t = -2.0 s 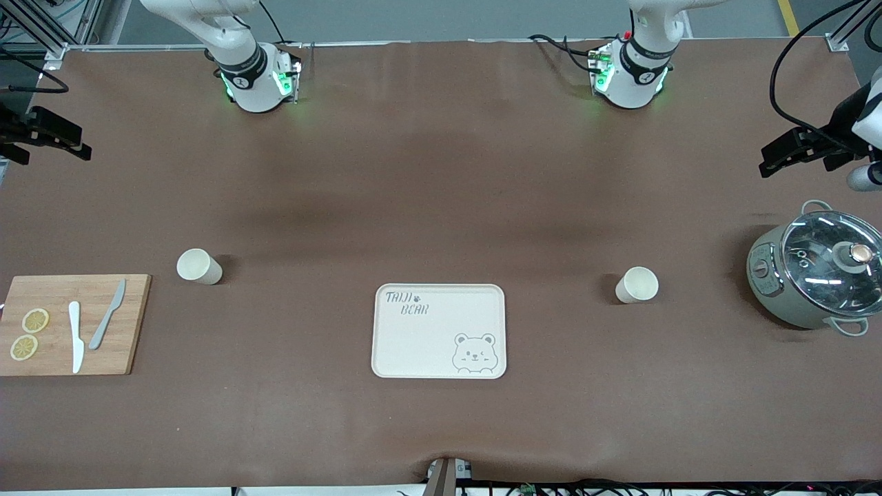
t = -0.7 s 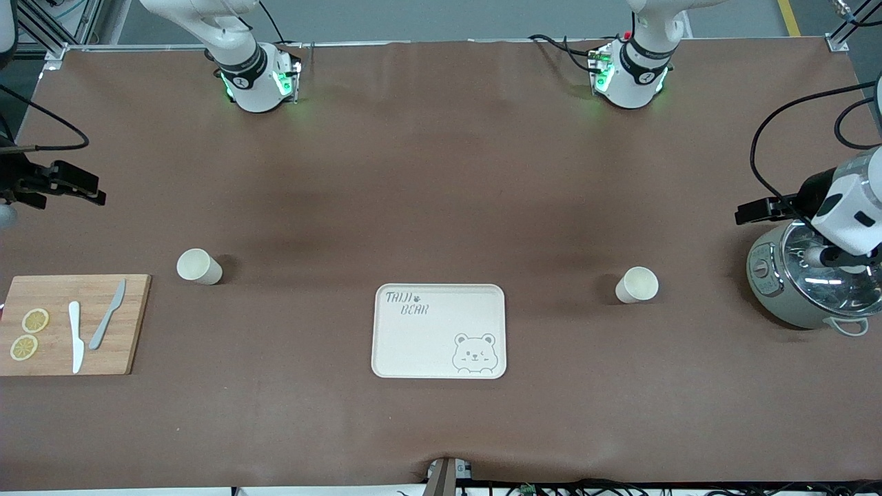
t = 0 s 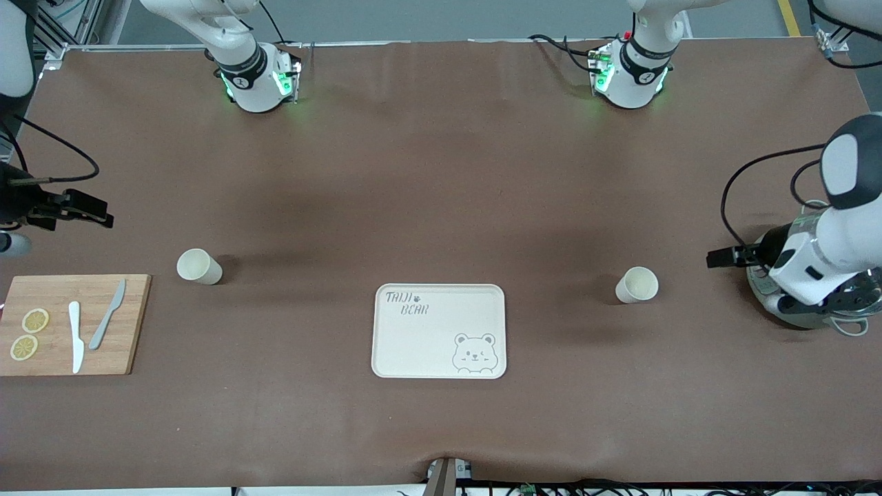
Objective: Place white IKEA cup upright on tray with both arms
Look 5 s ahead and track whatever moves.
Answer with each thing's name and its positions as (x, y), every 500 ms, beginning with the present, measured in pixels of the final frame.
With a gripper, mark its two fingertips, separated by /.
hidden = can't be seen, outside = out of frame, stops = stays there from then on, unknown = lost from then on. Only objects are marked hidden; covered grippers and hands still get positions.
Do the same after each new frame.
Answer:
white cup: (200, 266) (200, 266) (200, 266) (200, 266) (200, 266) (200, 266) (200, 266) (200, 265) (191, 267) (185, 267) (178, 265)
white cup: (637, 285) (637, 285) (637, 285) (637, 285) (637, 285) (637, 285) (637, 285) (635, 285) (629, 284) (618, 284) (562, 294)
robot's left gripper: (709, 263)/(755, 260) (703, 274)/(748, 271) (696, 280)/(739, 277) (668, 290)/(707, 286) (654, 283)/(683, 280) (647, 281)/(671, 278) (643, 279)/(661, 276) (636, 281)/(650, 280) (640, 284)/(641, 284) (630, 285)/(631, 285) (572, 291)/(573, 291)
robot's right gripper: (57, 226)/(110, 223) (58, 243)/(108, 243) (76, 255)/(122, 255) (107, 253)/(148, 254) (143, 251)/(179, 253) (165, 257)/(185, 259) (184, 262)/(187, 263) (187, 262)/(188, 262) (175, 267)/(177, 267) (171, 266)/(172, 266) (164, 260)/(165, 260)

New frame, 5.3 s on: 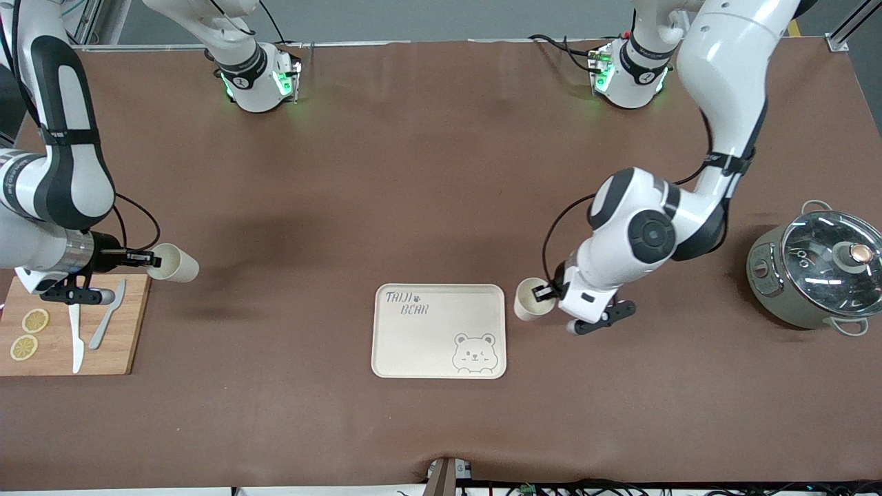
white cup: (174, 263) (164, 268) (169, 272) (218, 281) (289, 290) (353, 299) (383, 307) (391, 311) stops
white cup: (533, 299) (496, 301) (490, 306) stops
robot's left gripper: (542, 296)/(544, 295) (500, 299)/(501, 298) (493, 303)/(502, 299) (495, 320)/(526, 304) (589, 314)/(624, 291) (683, 294)/(722, 272) (733, 252)/(777, 231) (746, 227)/(793, 207) (744, 223)/(794, 207) (747, 226)/(799, 210) (744, 216)/(797, 205)
robot's right gripper: (157, 262)/(158, 262) (147, 267)/(149, 267) (142, 270)/(143, 270) (206, 276)/(207, 276) (279, 281)/(280, 282) (345, 290)/(346, 291) (379, 297)/(380, 298) (383, 302)/(386, 305) (375, 296)/(397, 316) (312, 280)/(342, 311) (194, 247)/(225, 281)

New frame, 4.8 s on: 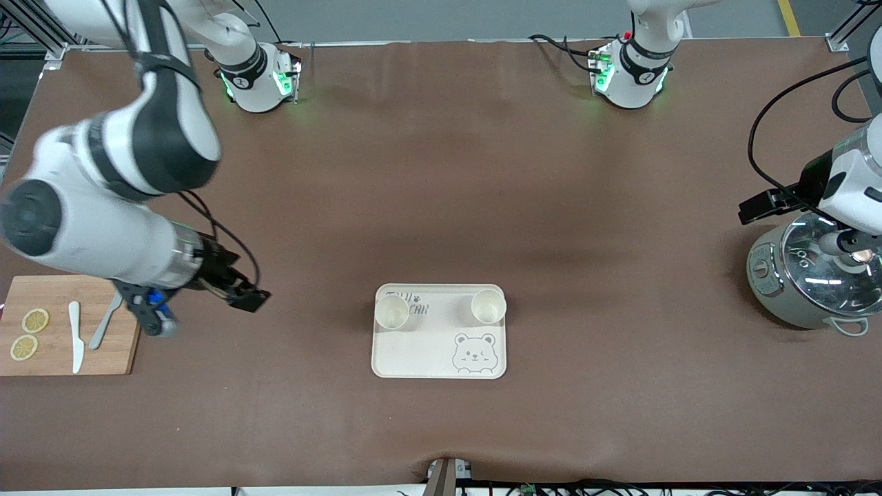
robot's left gripper: (743, 219)/(797, 207) (745, 218)/(799, 206) (754, 212)/(810, 199) (754, 210)/(809, 198) (746, 200)/(803, 190) (761, 187)/(820, 177) (761, 187)/(820, 177) (761, 186)/(821, 179) (749, 178)/(808, 173) stops
robot's right gripper: (237, 261)/(266, 296) (127, 226)/(165, 251) (62, 186)/(105, 201) (68, 176)/(119, 187) (72, 165)/(120, 171) (56, 157)/(107, 162) (43, 162)/(98, 167) stops

